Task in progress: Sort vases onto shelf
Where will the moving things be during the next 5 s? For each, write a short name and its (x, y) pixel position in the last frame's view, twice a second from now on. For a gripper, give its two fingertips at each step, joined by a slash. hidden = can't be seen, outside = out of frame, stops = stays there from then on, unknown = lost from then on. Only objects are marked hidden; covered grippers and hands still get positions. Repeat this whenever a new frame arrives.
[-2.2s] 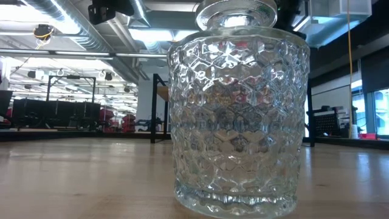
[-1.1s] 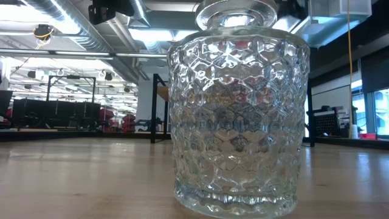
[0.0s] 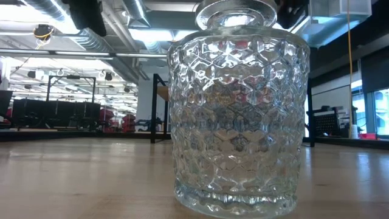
clear honeycomb glass vase: (238, 110) (237, 110) (228, 109) (203, 110) (193, 83) (233, 52) (282, 50) (284, 60) (285, 68) (285, 71) (282, 71)
robot's left gripper: (104, 36)/(104, 36) (92, 34)/(92, 34) (90, 35)/(90, 35) (93, 36)/(93, 36) (93, 36)/(93, 36) (96, 37)/(96, 37) (98, 38)/(98, 38) stops
robot's right gripper: outside outside/(203, 35) (209, 16)/(197, 57) (182, 37)/(181, 57) (186, 52)/(188, 65) (226, 20)/(232, 28) (274, 32)/(281, 36) (276, 47)/(284, 50) (279, 53)/(287, 56) (274, 56)/(284, 59) (272, 56)/(284, 60)

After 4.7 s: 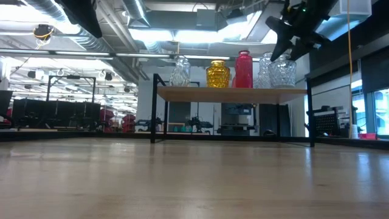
robot's left gripper: (100, 38)/(100, 38) (100, 38)/(100, 38) (99, 38)/(99, 38) (99, 38)/(99, 38) (102, 38)/(102, 38) (102, 38)/(102, 38) (102, 38)/(102, 38) (88, 34)/(88, 34) outside outside outside
robot's right gripper: (275, 58)/(284, 61) (271, 55)/(285, 60) (269, 20)/(282, 31) (279, 1)/(288, 13) (289, 41)/(290, 41) (282, 63)/(282, 63) (282, 62)/(282, 62) (261, 29)/(261, 29) outside outside outside

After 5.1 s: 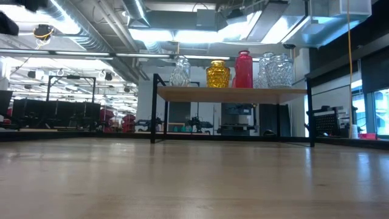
robot's left gripper: outside outside outside outside outside outside outside outside outside (102, 32)/(91, 5) outside

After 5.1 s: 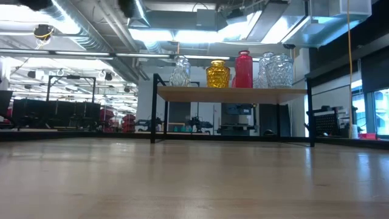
yellow ribbed glass vase: hidden hidden hidden hidden (219, 2) (215, 10) (213, 16) (211, 11) (211, 10) (217, 13) (225, 30)
robot's left gripper: outside outside outside outside (214, 10)/outside (209, 24)/outside (206, 30)/(212, 6) (205, 30)/(211, 2) (205, 26)/outside (205, 33)/outside (194, 17)/outside
robot's right gripper: outside outside outside outside outside outside outside/(196, 0) outside outside outside (218, 6)/(222, 12)

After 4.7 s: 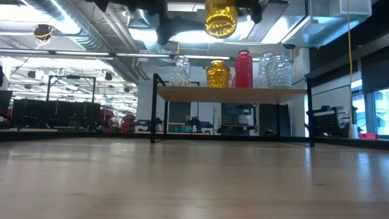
yellow ribbed glass vase: (221, 14) (229, 41) (225, 58) (223, 69) (223, 69) (223, 69) (223, 69) (223, 69) (222, 70) stops
robot's left gripper: (204, 27)/outside (191, 16)/outside stops
robot's right gripper: outside (222, 19)/(227, 23) (220, 38)/(224, 41) (216, 53)/(221, 56) (213, 53)/(224, 58) (210, 49)/(222, 56) (212, 38)/(224, 46) (233, 34)/(236, 37) (238, 54)/(238, 54) (236, 60)/(236, 60) (233, 54)/(233, 54)

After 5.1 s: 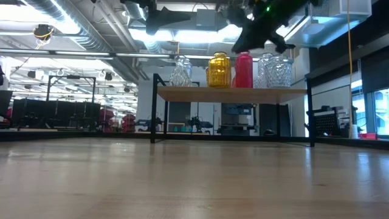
pink bulb-shaped glass vase: hidden hidden hidden hidden hidden (30, 109) (119, 60) (207, 10) (212, 29) stops
robot's left gripper: (191, 17)/outside (182, 20)/outside outside outside outside (24, 102)/(20, 100) (186, 27)/(185, 25) outside (198, 18)/(199, 16) stops
robot's right gripper: (234, 48)/(234, 48) outside outside outside/(252, 0) outside outside outside outside outside/(197, 15) (188, 8)/(199, 21) (190, 8)/(193, 13)

